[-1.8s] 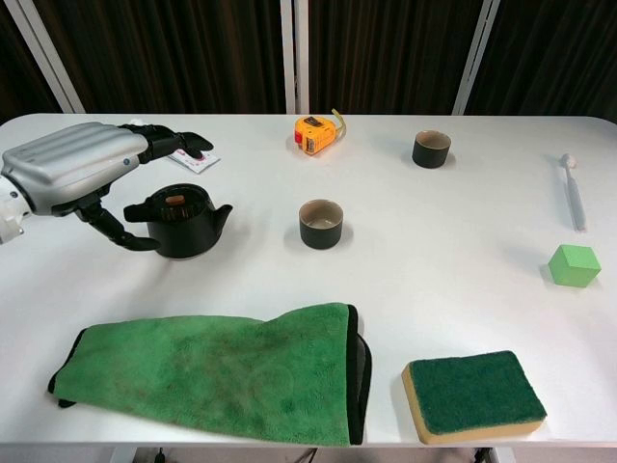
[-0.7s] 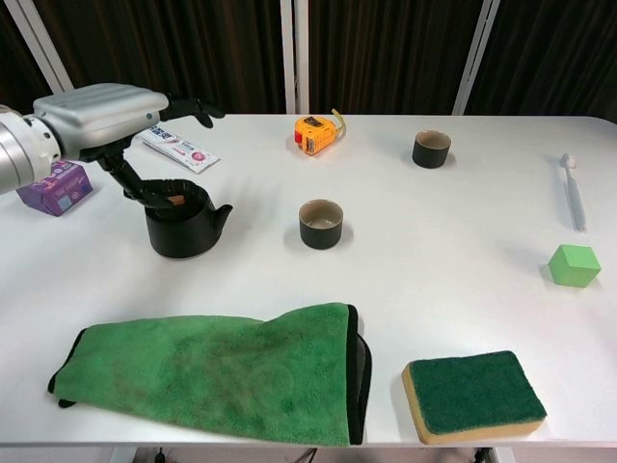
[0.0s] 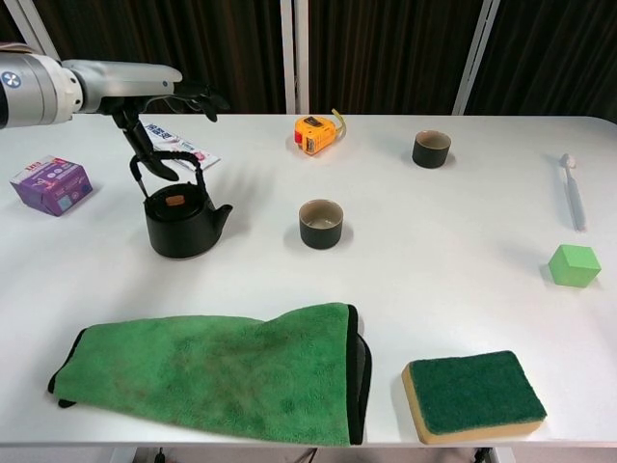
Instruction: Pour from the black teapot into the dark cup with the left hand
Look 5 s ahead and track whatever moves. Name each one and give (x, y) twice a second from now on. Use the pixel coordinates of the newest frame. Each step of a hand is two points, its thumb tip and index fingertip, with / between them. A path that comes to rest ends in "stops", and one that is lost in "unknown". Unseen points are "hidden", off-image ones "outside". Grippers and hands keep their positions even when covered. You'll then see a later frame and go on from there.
black teapot: (180, 212) (180, 212) (180, 212) (180, 212) (180, 212) (180, 212) (180, 212) (180, 214) (180, 215) (174, 219) (182, 194)
silver and black robot hand: (177, 178)/(215, 121) (170, 185)/(206, 139) (190, 190)/(198, 163) (197, 197)/(191, 180) (193, 201)/(181, 185) (188, 205)/(174, 189) (183, 213)/(166, 193) (181, 222)/(161, 195) (179, 221)/(159, 190) (181, 210)/(155, 180) (211, 150)/(160, 139)

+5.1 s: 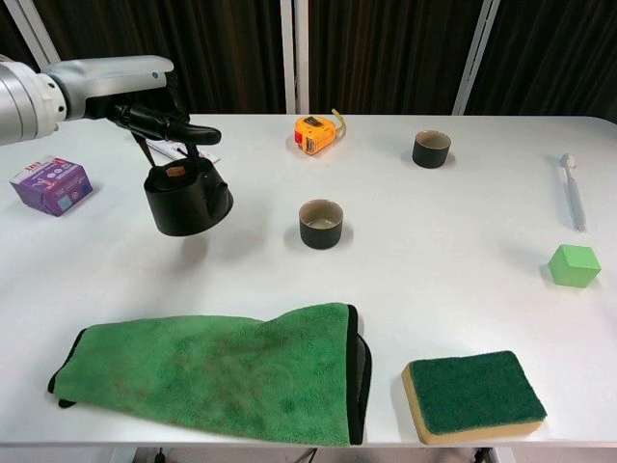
black teapot: (184, 187) (174, 184) (176, 176) (177, 168) (173, 163) (200, 166) (238, 167) (272, 165) (279, 164) stops
silver and black robot hand: (219, 136)/(162, 129) (220, 138)/(157, 133) (209, 144)/(154, 125) (207, 132)/(150, 117) (208, 144)/(160, 124) (237, 148)/(191, 128) (277, 150)/(233, 129) (314, 149)/(271, 128) (323, 152)/(282, 129) (327, 154)/(286, 131) (330, 155)/(291, 133)

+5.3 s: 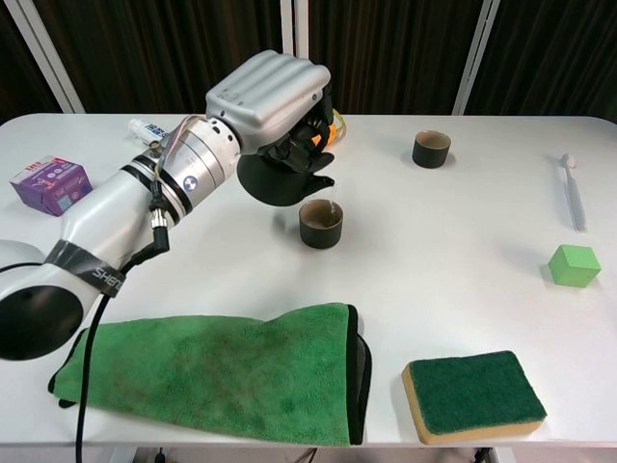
black teapot: (283, 161) (283, 159) (283, 158) (282, 157) (281, 157) (281, 158) (279, 156) (276, 152) (274, 152) (273, 153) (273, 157)

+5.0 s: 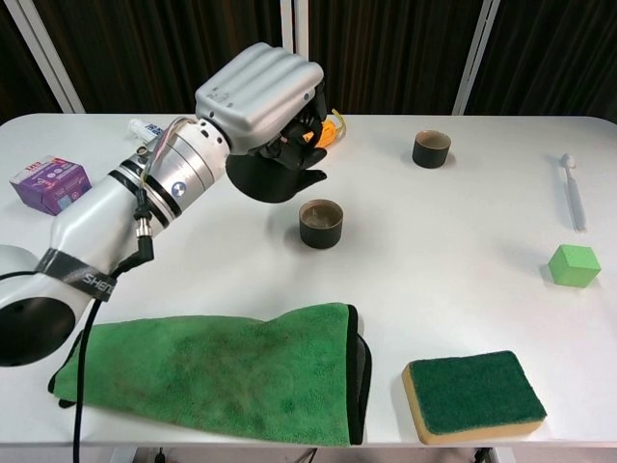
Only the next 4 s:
black teapot: (273, 157) (259, 136) (187, 154) (150, 189) (151, 207) stops
silver and black robot hand: (325, 151)/(284, 128) (299, 107)/(245, 89) (217, 122)/(163, 108) (179, 160)/(129, 150) (179, 179)/(130, 171) (187, 173)/(135, 172) (193, 166)/(146, 170) (171, 146)/(148, 122) (138, 119)/(134, 53)

